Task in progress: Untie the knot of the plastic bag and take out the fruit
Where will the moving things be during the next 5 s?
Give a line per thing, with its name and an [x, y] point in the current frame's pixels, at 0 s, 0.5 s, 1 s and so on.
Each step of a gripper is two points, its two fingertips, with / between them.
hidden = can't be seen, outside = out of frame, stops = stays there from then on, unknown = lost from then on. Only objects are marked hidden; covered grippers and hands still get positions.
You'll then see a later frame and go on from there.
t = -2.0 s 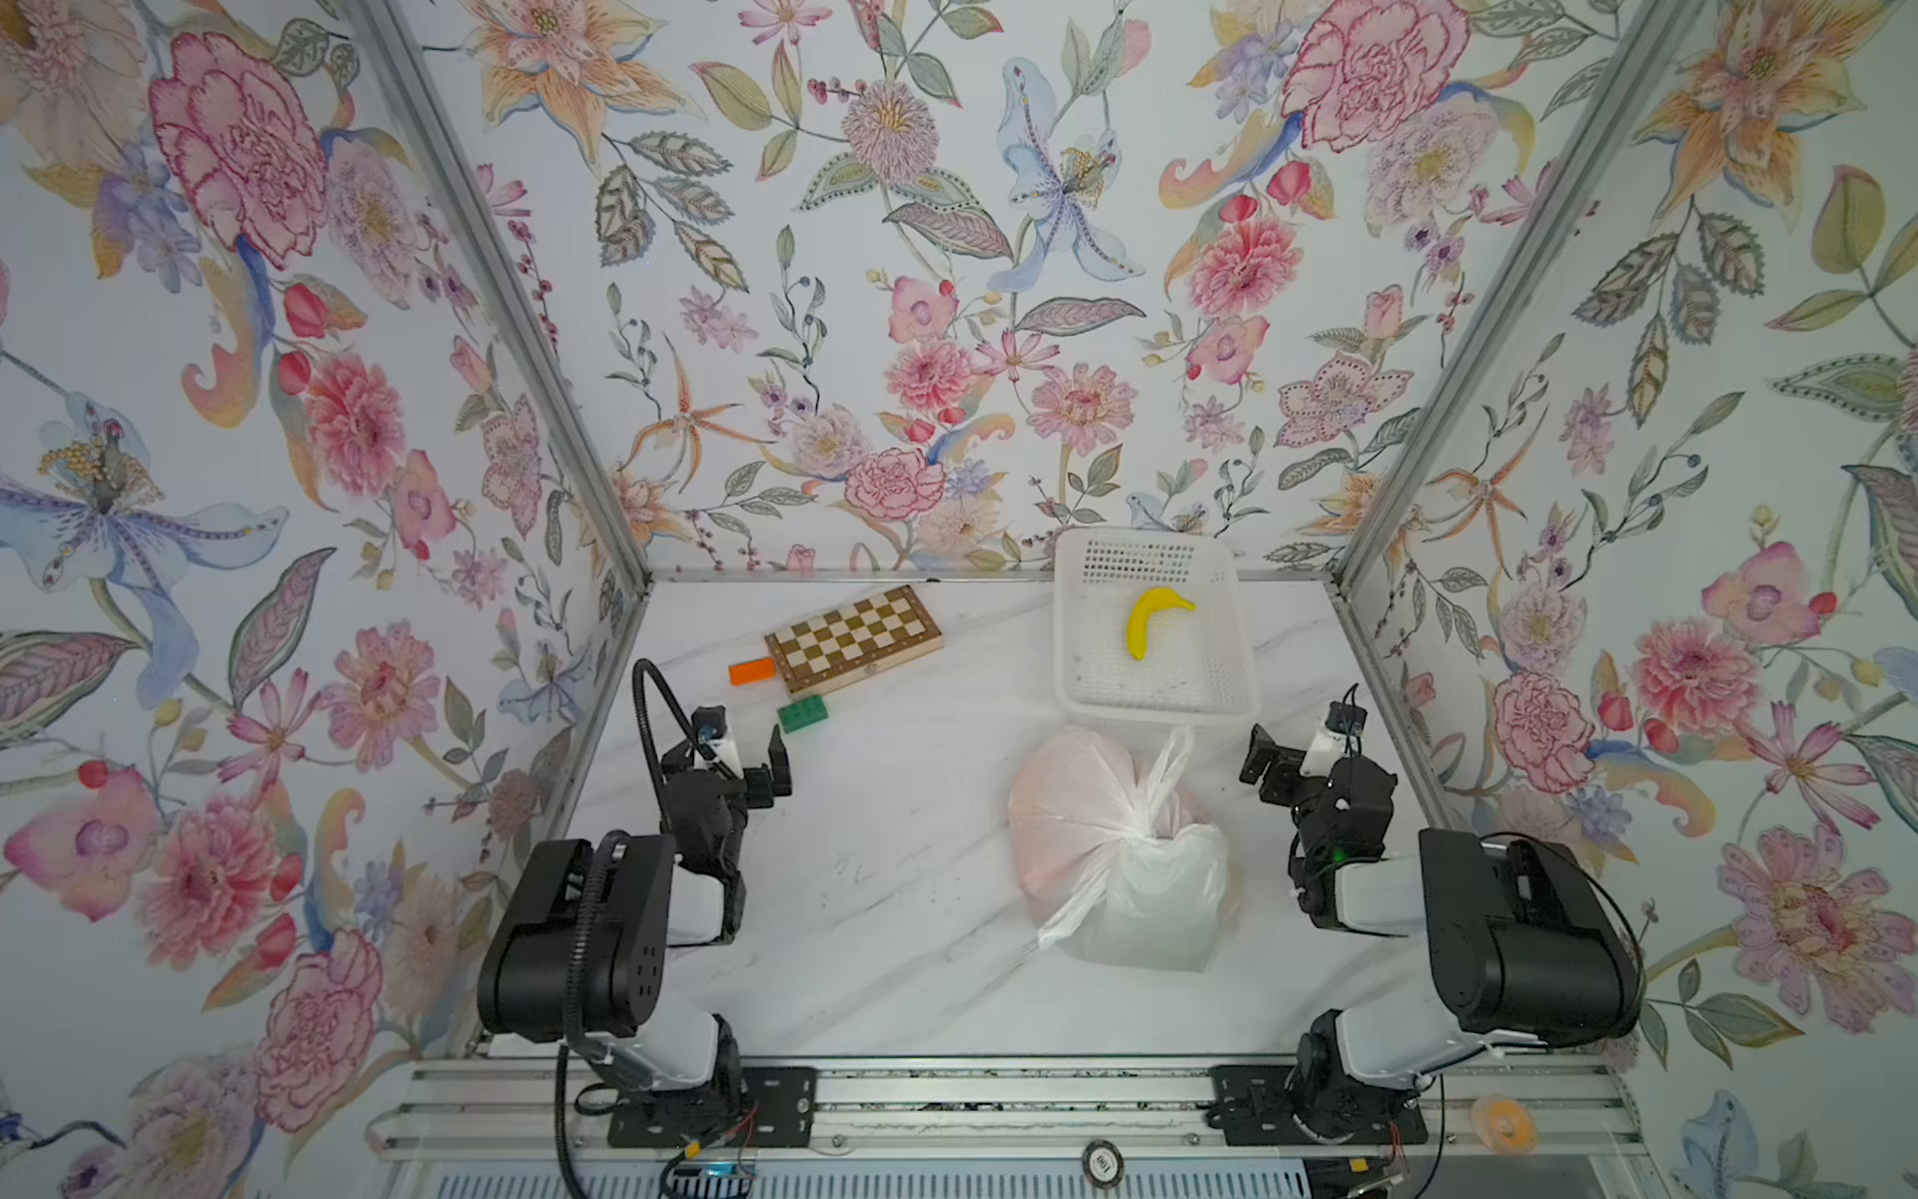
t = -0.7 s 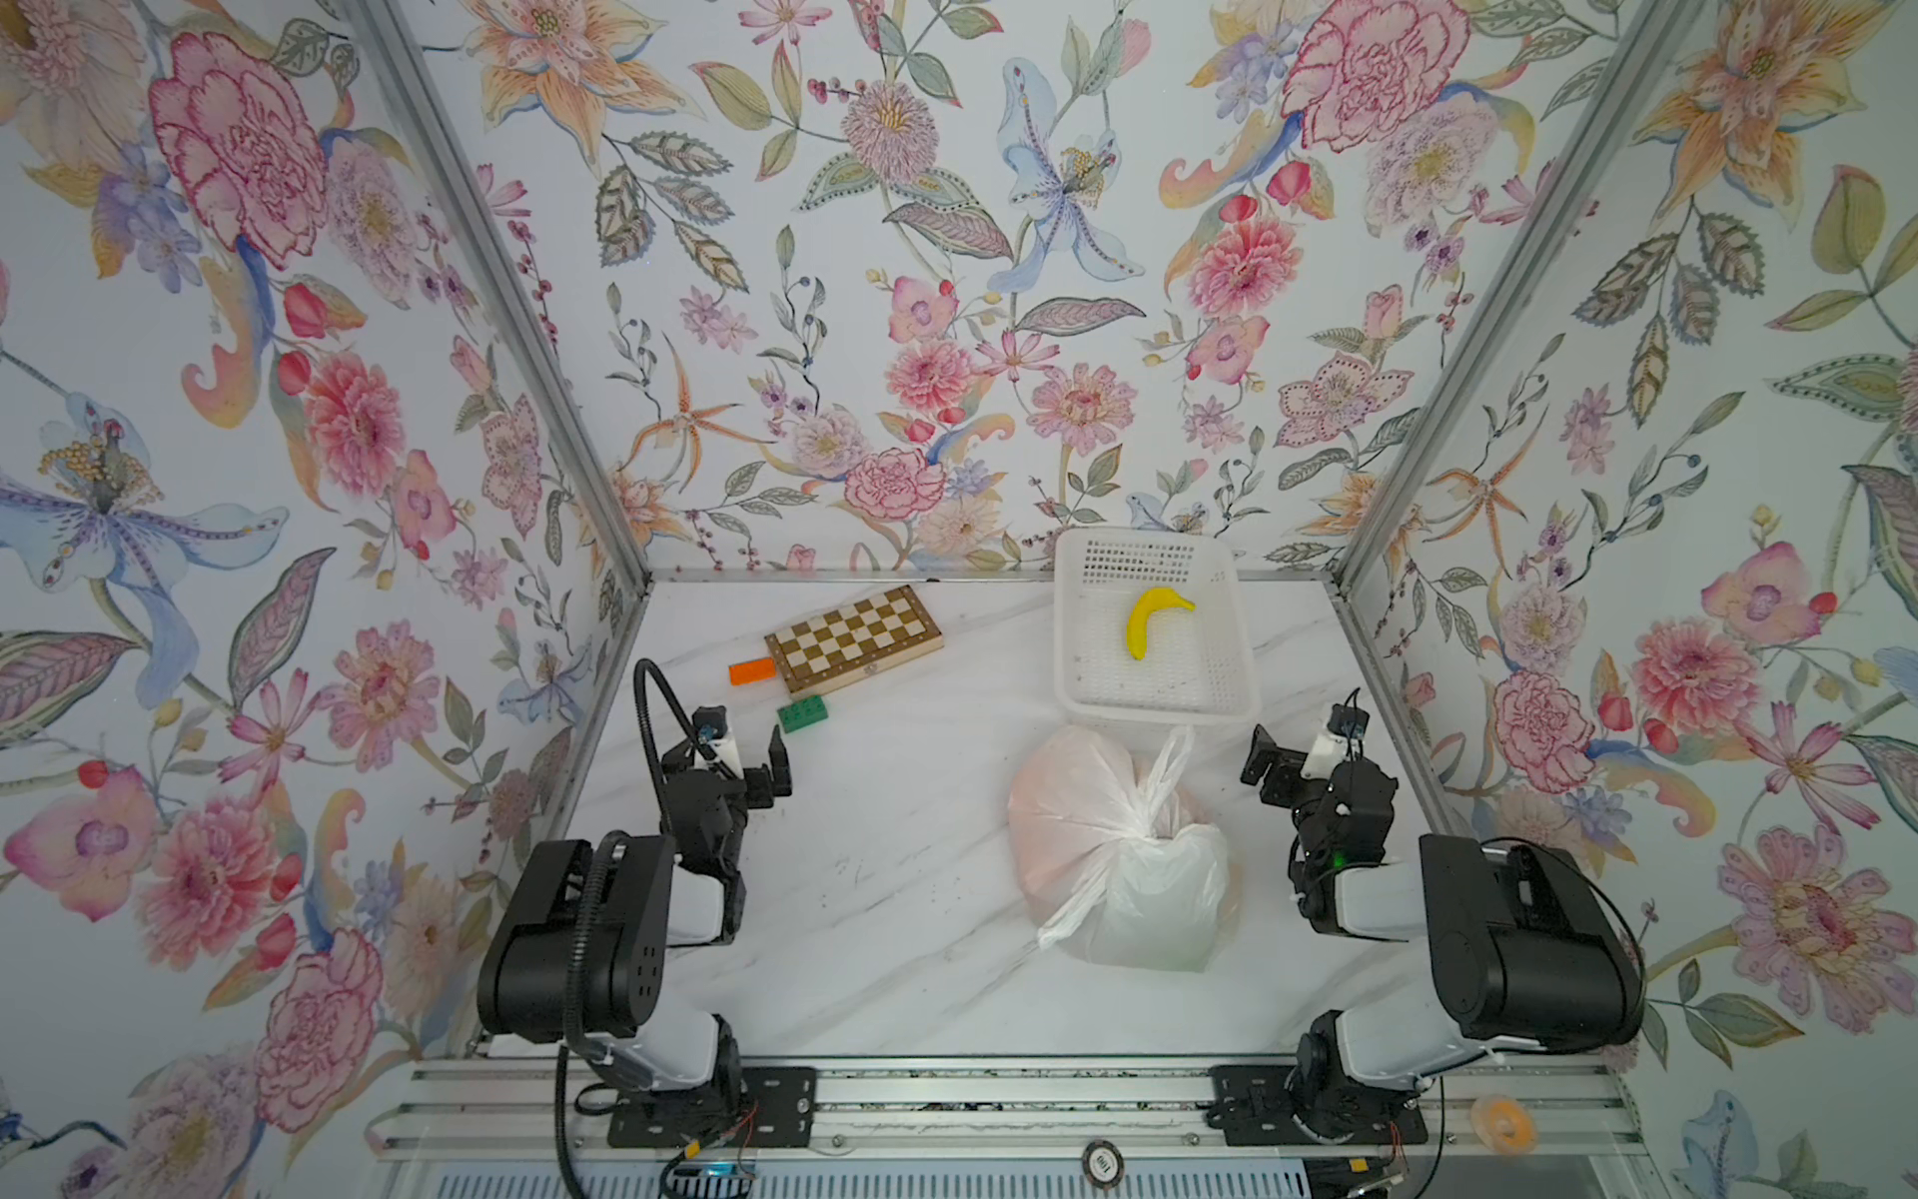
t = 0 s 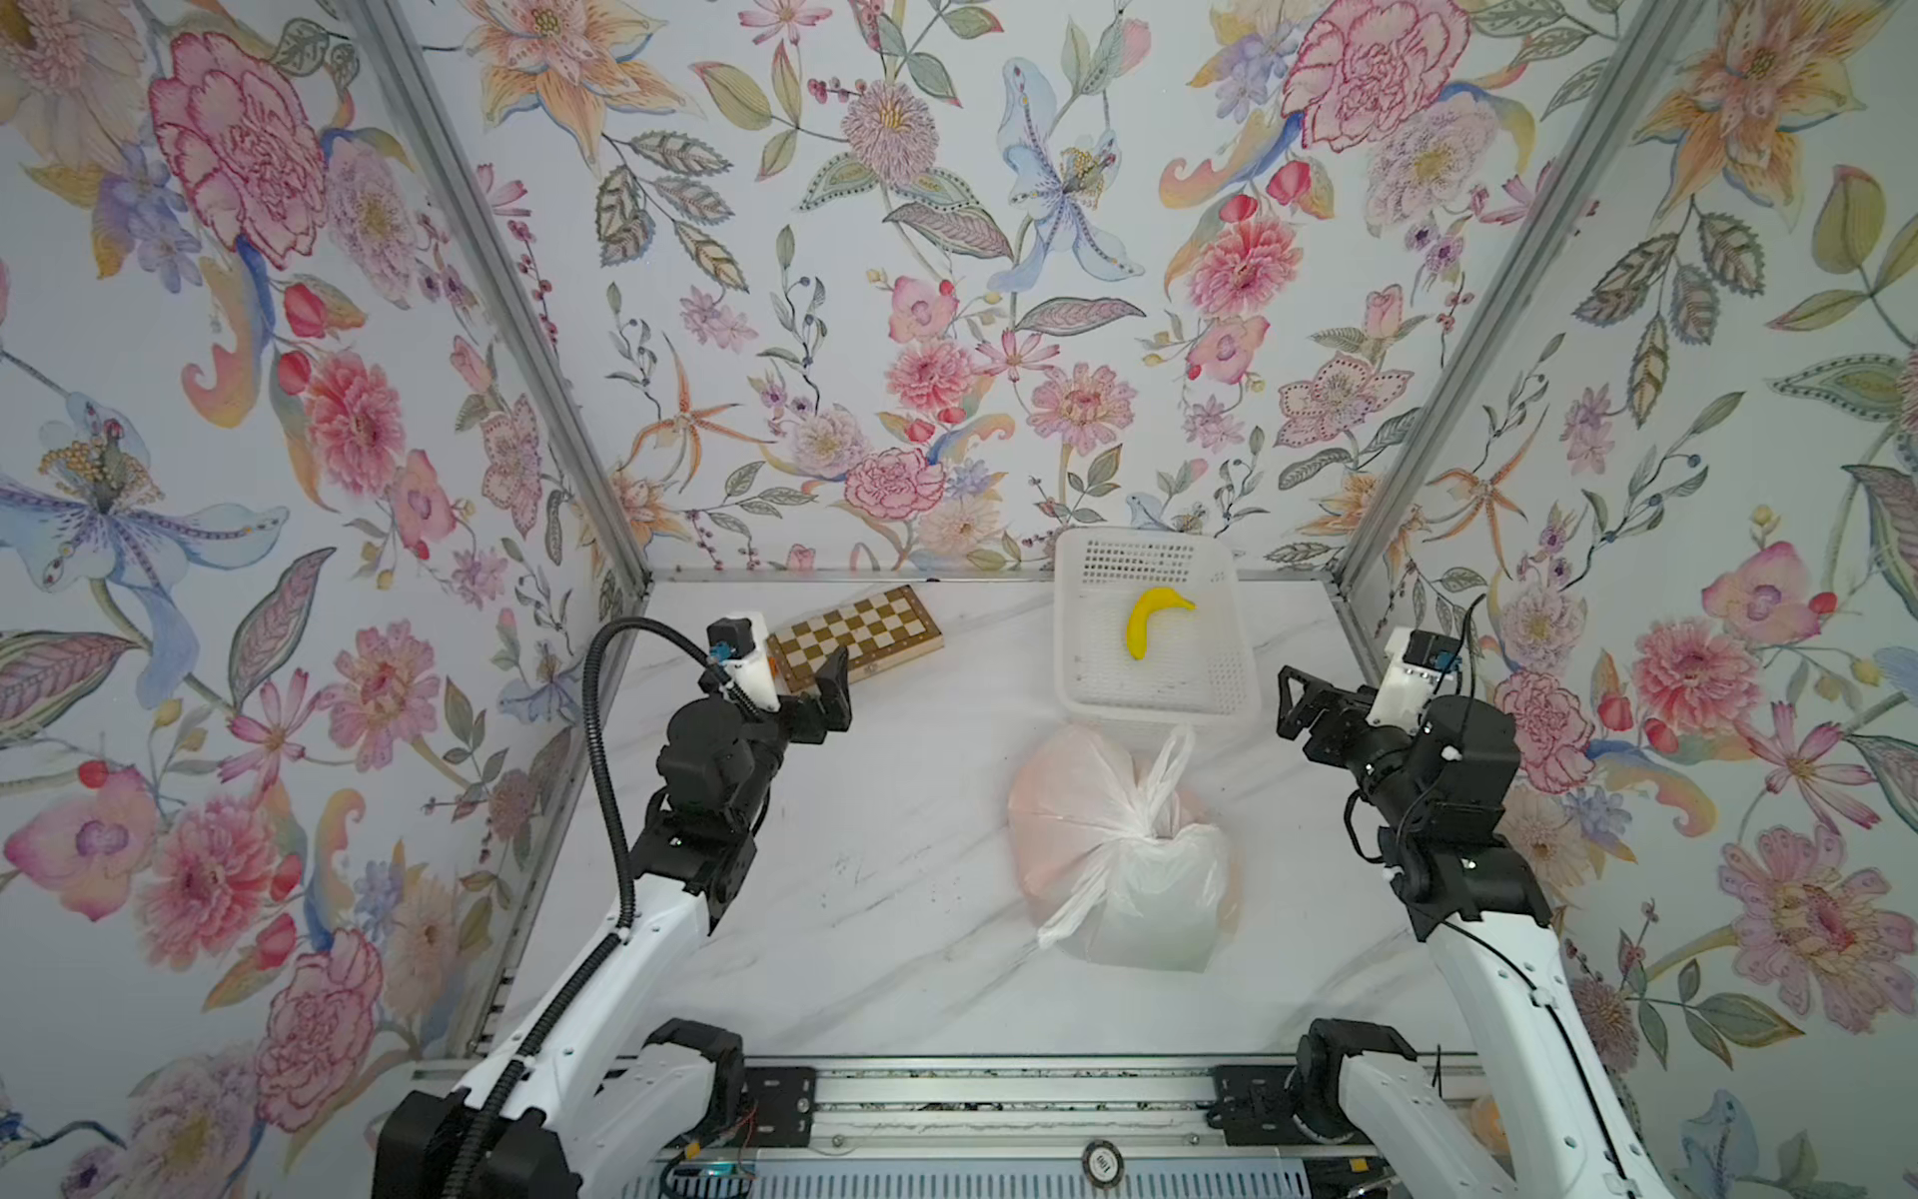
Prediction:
robot's left gripper: [767, 646]/[846, 649] [953, 692]/[1023, 700] [1026, 729]/[1093, 741] [1078, 777]/[1127, 793] [1097, 786]/[1099, 786] [1065, 761]/[1066, 762] [1019, 738]/[1049, 745] [1069, 730]/[1105, 773] [1081, 775]/[1111, 829] [1086, 757]/[1097, 766] [1036, 707]/[1056, 711]
robot's right gripper: [1285, 675]/[1353, 691] [1170, 776]/[1226, 791] [1148, 826]/[1179, 834] [1142, 844]/[1152, 847] [1150, 839]/[1150, 839] [1161, 827]/[1161, 827] [1162, 821]/[1182, 828] [1133, 820]/[1160, 826] [1138, 847]/[1144, 848] [1136, 831]/[1136, 831] [1140, 850]/[1140, 850]

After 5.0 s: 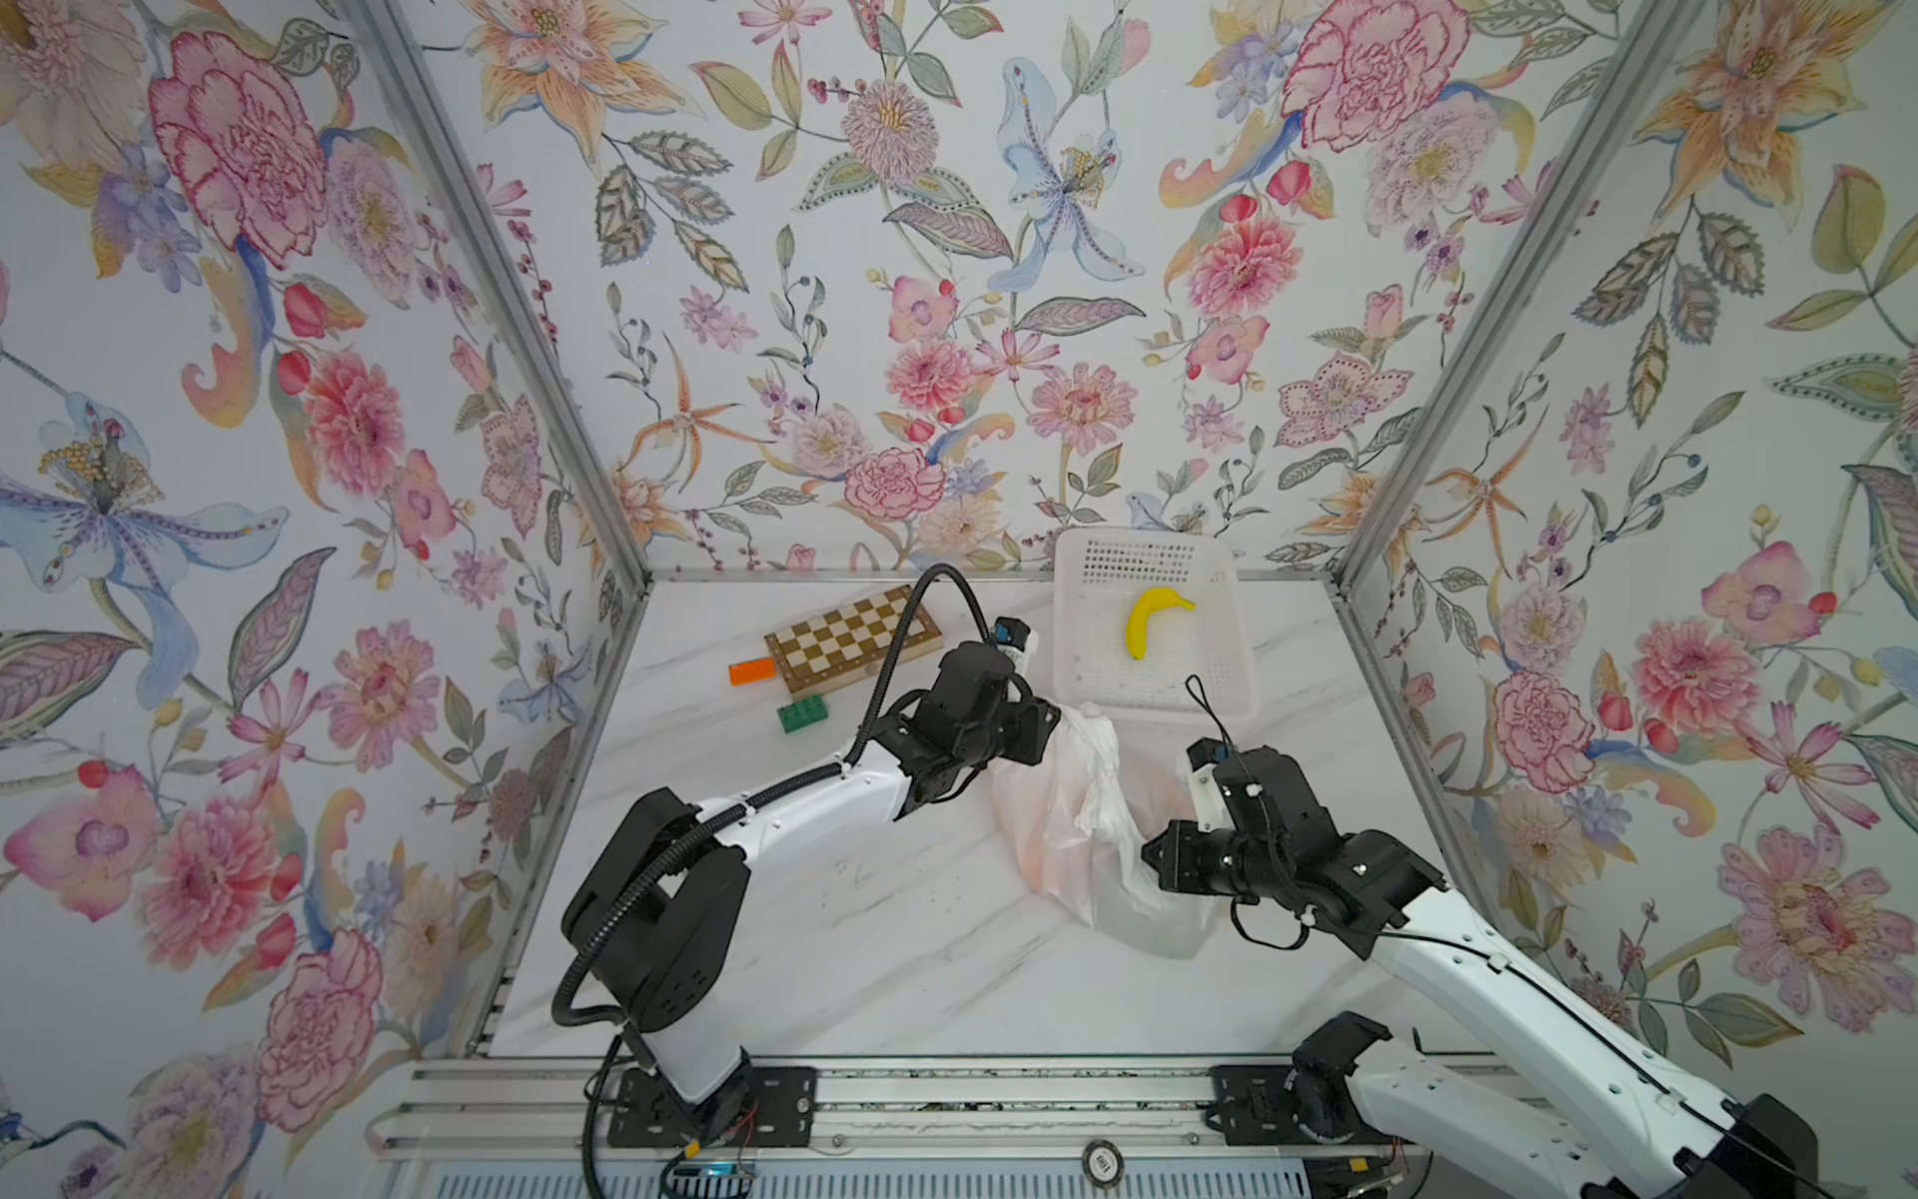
robot's left gripper: [1033, 707]/[1057, 712] [1056, 674]/[1099, 714] [1089, 703]/[1118, 750] [1097, 720]/[1100, 722] [1066, 643]/[1079, 646] [1037, 648]/[1057, 650] [1072, 730]/[1102, 739] [1050, 777]/[1100, 794] [1055, 813]/[1070, 817] [1041, 777]/[1042, 777] [1020, 746]/[1021, 746]
robot's right gripper: [1139, 851]/[1142, 851] [1113, 794]/[1138, 797] [1105, 788]/[1110, 789] [1102, 792]/[1102, 792] [1072, 845]/[1072, 845] [1092, 816]/[1108, 815] [1113, 778]/[1136, 785] [1088, 795]/[1106, 802] [1088, 817]/[1094, 819] [1116, 801]/[1116, 801] [1118, 789]/[1146, 796]

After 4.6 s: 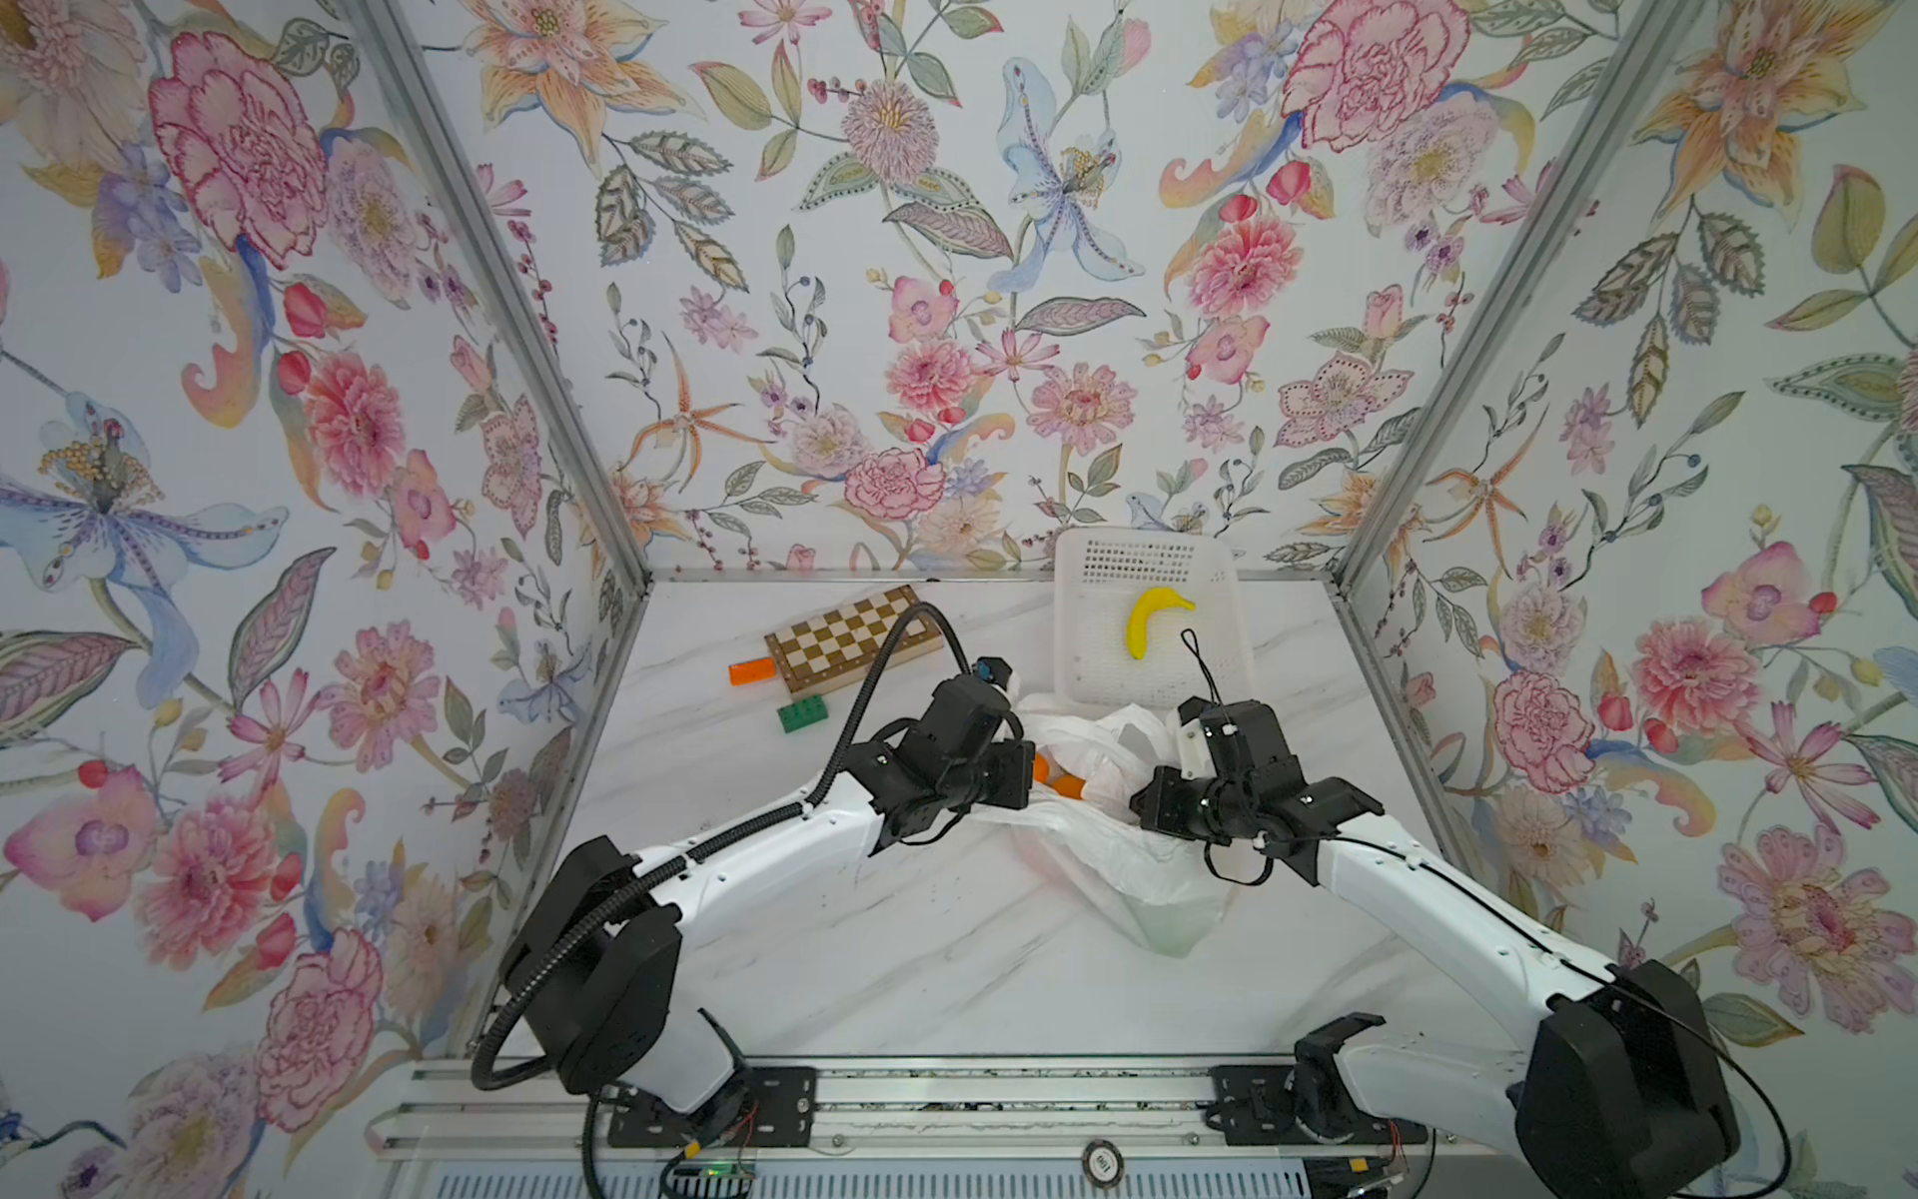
white plastic bag: [1106, 821] [1101, 817] [1094, 811] [1074, 804] [1066, 807] [1069, 819] [1061, 821] [1057, 820] [1051, 812] [1045, 804] [1049, 790]
orange fruit: [1046, 779] [1041, 773] [1033, 765] [1005, 744] hidden hidden hidden hidden [992, 752] stops
robot's left gripper: [1027, 762]/[1028, 762] [1022, 746]/[1023, 746] [1021, 744]/[1022, 744] [949, 708]/[950, 708] [901, 718]/[902, 718] [896, 714]/[942, 721] [977, 663]/[1022, 709] [1017, 700]/[1041, 731] [1032, 680]/[1033, 681] [1009, 647]/[1010, 648] [1008, 594]/[1013, 596]
robot's right gripper: [1130, 799]/[1130, 799] [1102, 784]/[1143, 791] [1077, 774]/[1146, 771] [1191, 745]/[1257, 755] [1247, 740]/[1316, 763] [1218, 743]/[1285, 764] [1176, 705]/[1242, 716] [1110, 744]/[1171, 745] [1058, 790]/[1117, 764] [1060, 812]/[1060, 812] [1022, 945]/[1022, 945]

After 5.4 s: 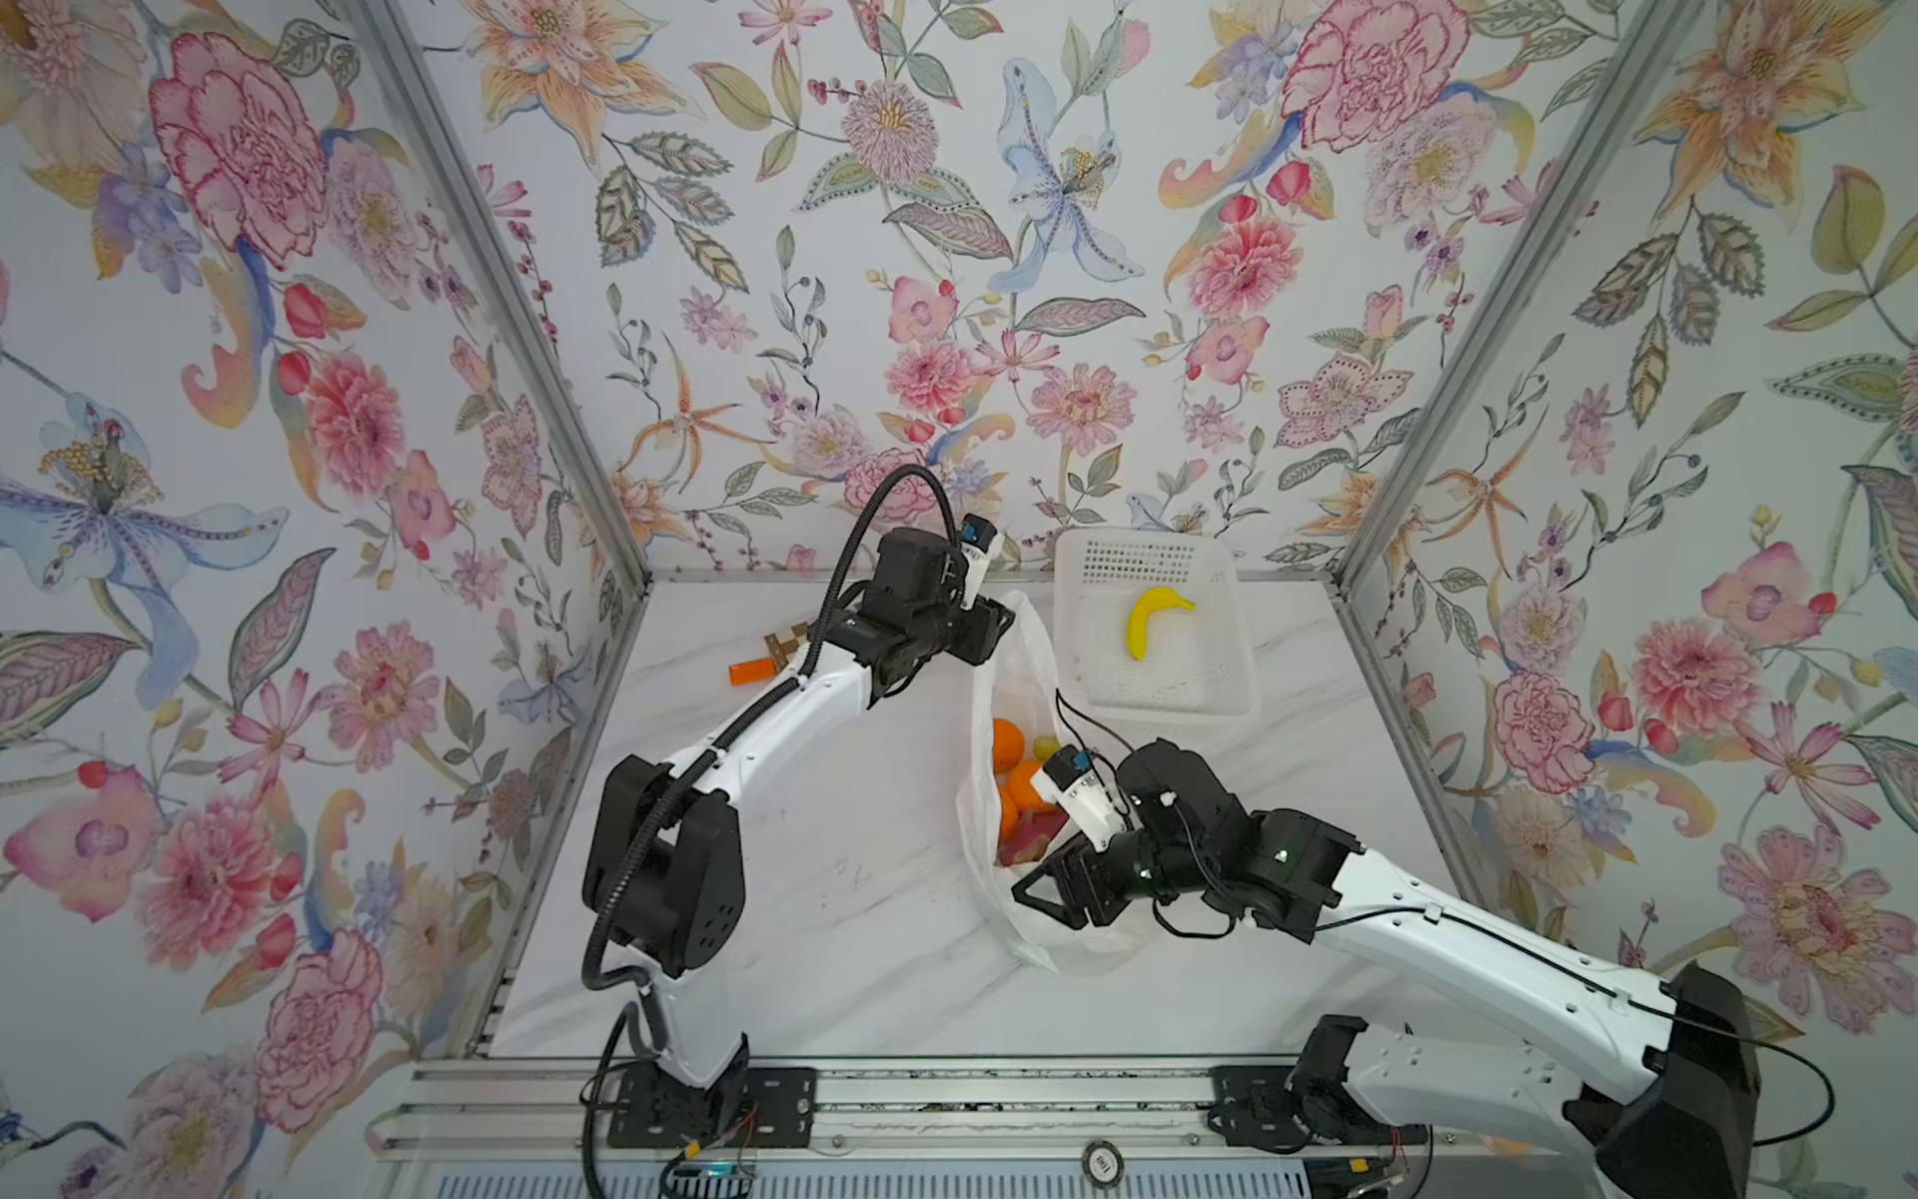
white plastic bag: [1058, 797] [1061, 799] [1058, 809] [1045, 832] [1044, 835] [1049, 826] stops
orange fruit: [998, 746] [1000, 751] [1006, 767] [1020, 790] [1035, 795] [1037, 797] [1037, 797] [1037, 797] [1037, 801] [1039, 798] [1048, 775]
robot's left gripper: [982, 602]/[1011, 615] [974, 636]/[1010, 643] [1028, 721]/[1065, 725] [953, 832]/[992, 835] [979, 808]/[1022, 812] [993, 753]/[1042, 756] [983, 737]/[1032, 741] [979, 736]/[1029, 741] [985, 742]/[1025, 746] [991, 750]/[1033, 755] [1012, 754]/[1052, 772]
robot's right gripper: [1014, 892]/[1041, 868] [1011, 770]/[1049, 761] [1033, 812]/[1068, 812] [1082, 908]/[1123, 904] [1072, 879]/[1120, 874] [1042, 818]/[1095, 817] [1035, 809]/[1088, 811] [1030, 810]/[1091, 813] [1035, 805]/[1096, 809] [1057, 762]/[1115, 777] [1064, 739]/[1116, 760]

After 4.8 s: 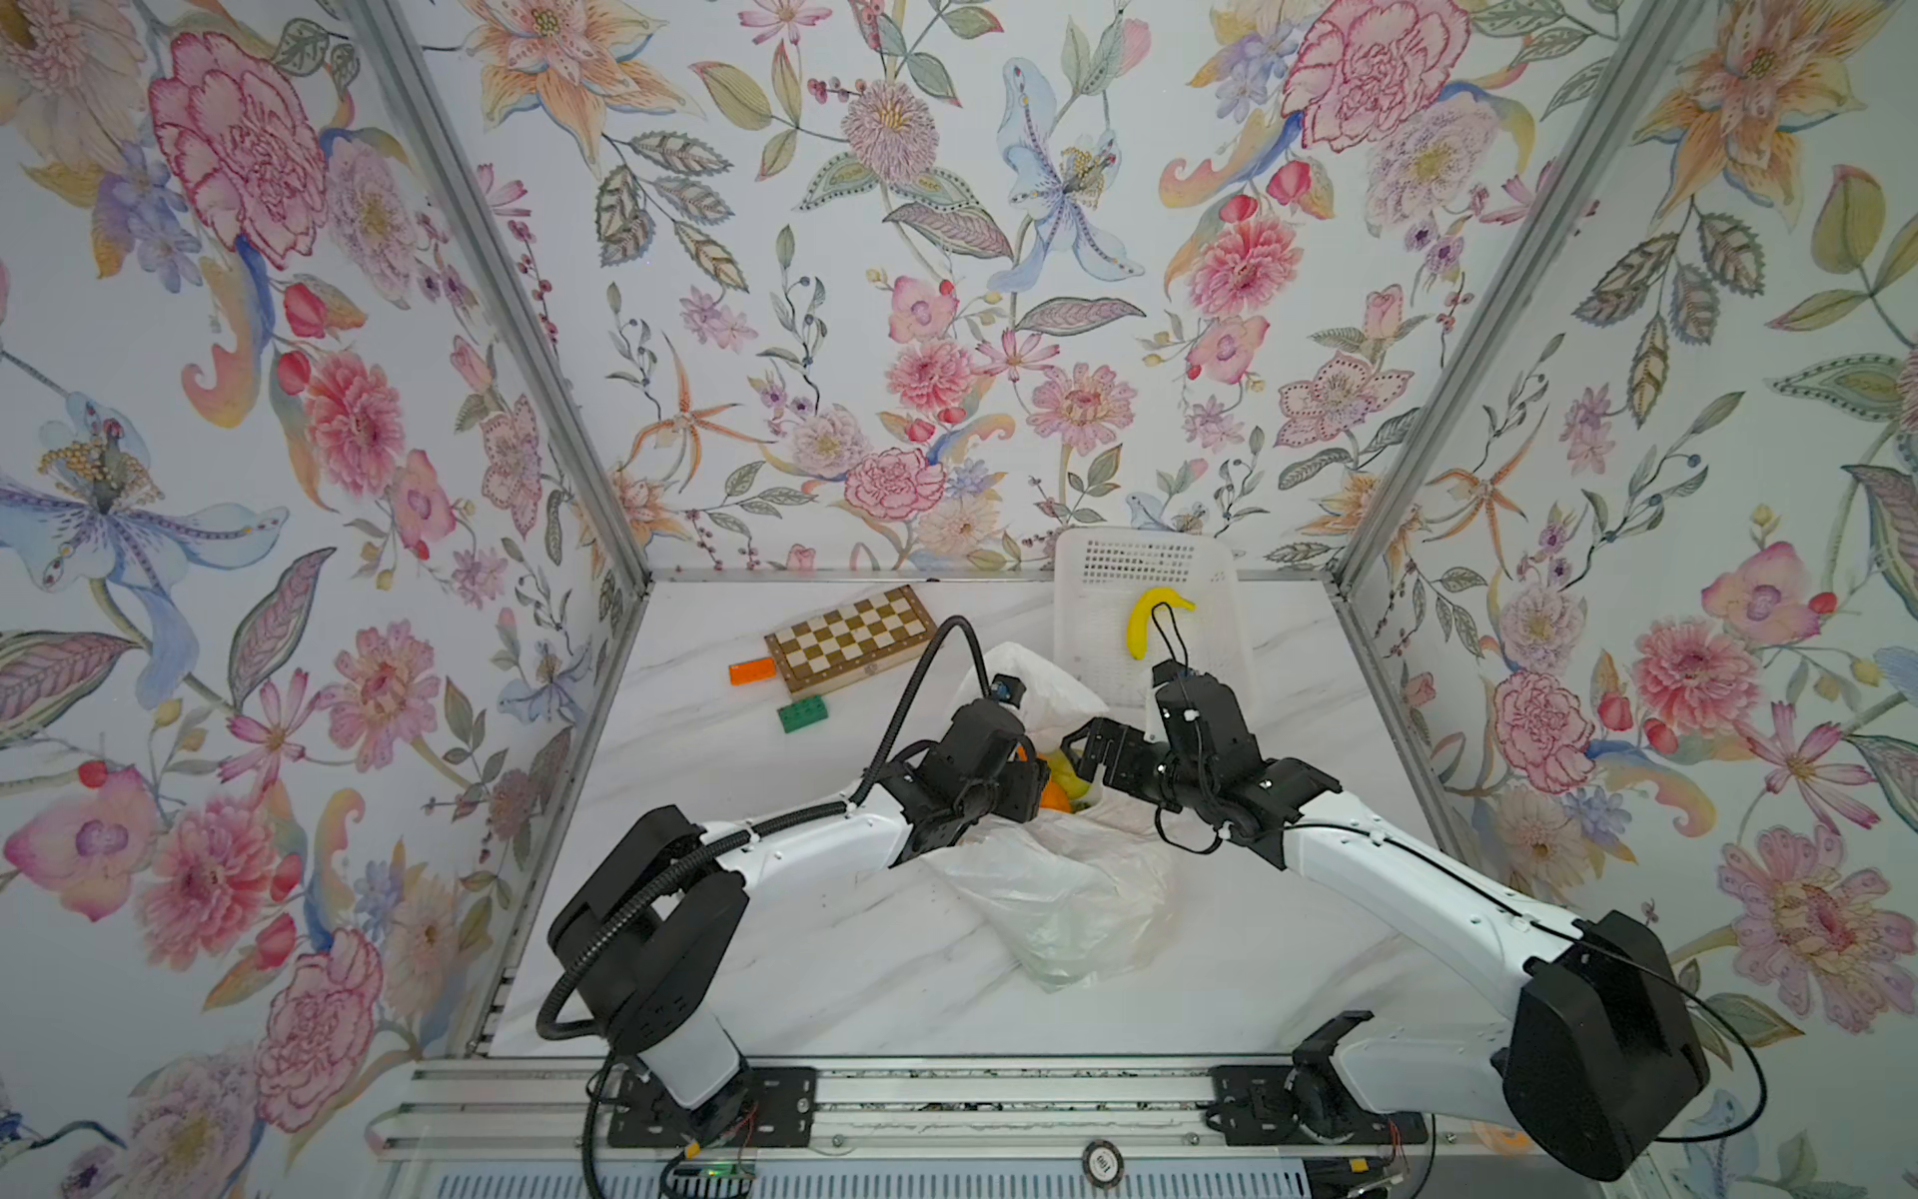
orange fruit: [1043, 785] [1055, 759] [1066, 732] [1086, 699] [1136, 644] [1168, 617] [1174, 632] [1178, 644] stops
robot's left gripper: [1006, 761]/[1047, 774] [1035, 730]/[1072, 756] [1067, 690]/[1099, 732] [1077, 686]/[1107, 734] [1054, 646]/[1115, 715] [1030, 644]/[1100, 696] [1010, 669]/[1083, 709] [986, 711]/[1053, 743] [979, 741]/[1042, 764] [990, 785]/[1041, 799] [1009, 875]/[1047, 886]
robot's right gripper: [1064, 742]/[1117, 762] [1079, 717]/[1125, 738] [1078, 714]/[1109, 727] [1076, 703]/[1087, 710] [1127, 644]/[1141, 656] [1168, 585]/[1195, 597] [1167, 626]/[1196, 635] [1159, 624]/[1199, 636] [1168, 562]/[1223, 578] [1111, 659]/[1172, 664] [1064, 804]/[1132, 806]

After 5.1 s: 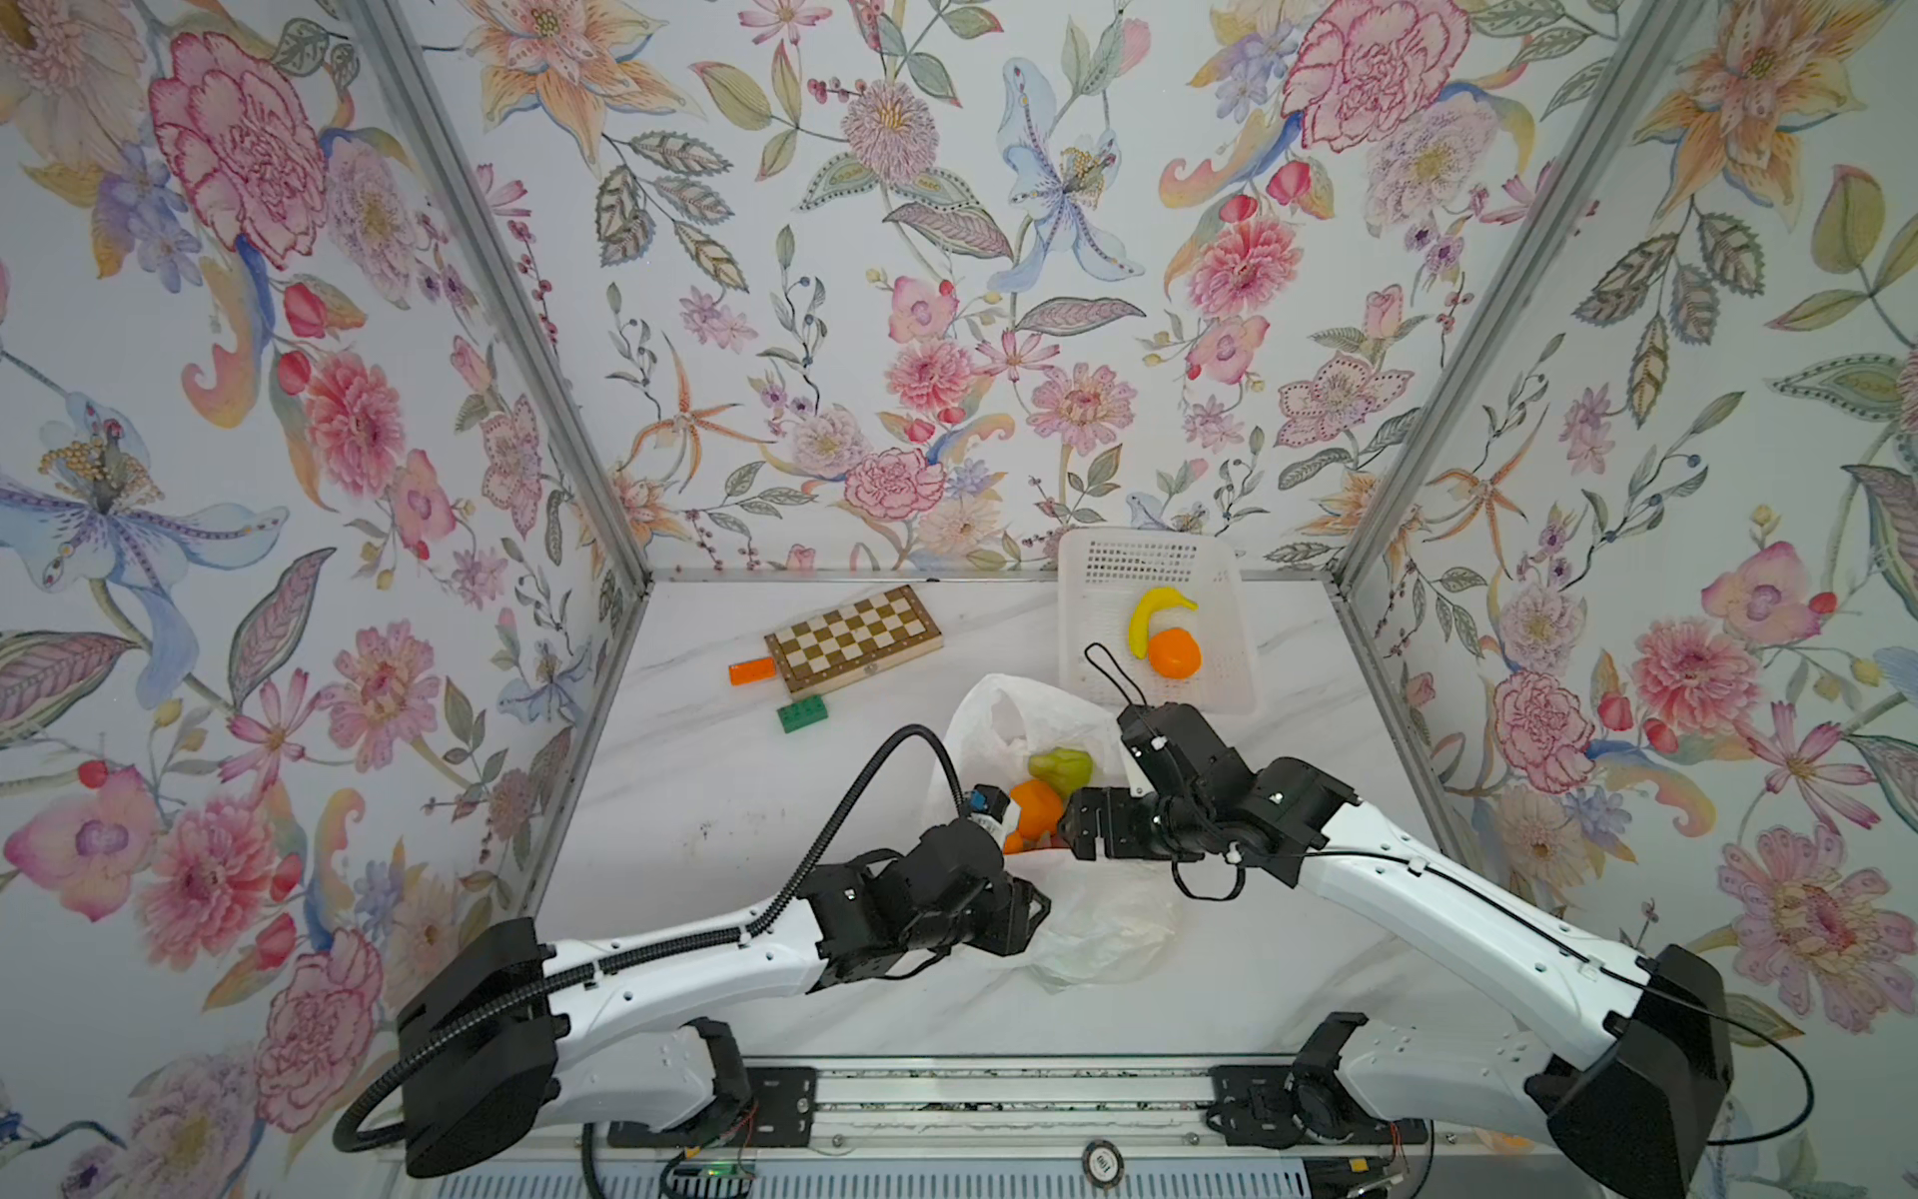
orange fruit: [1034, 809] [1034, 812] [1034, 812] hidden hidden hidden hidden [1055, 797] [1073, 797] [1067, 785] [1094, 761]
robot's left gripper: [1011, 897]/[1049, 908] [1007, 915]/[1056, 932] [1001, 798]/[1043, 799] [1006, 795]/[1063, 803] [1007, 791]/[1070, 807] [1017, 790]/[1061, 802] [1021, 780]/[1064, 792] [1036, 771]/[1077, 787] [1057, 778]/[1096, 803] [1054, 759]/[1092, 788] [1088, 728]/[1122, 768]
robot's right gripper: [1059, 826]/[1127, 829] [1089, 891]/[1155, 892] [1086, 884]/[1152, 885] [1077, 871]/[1143, 873] [1074, 859]/[1145, 861] [1107, 826]/[1175, 836] [1132, 786]/[1200, 802] [1108, 726]/[1176, 741] [1111, 720]/[1176, 737] [1125, 693]/[1185, 712] [1137, 729]/[1173, 747]

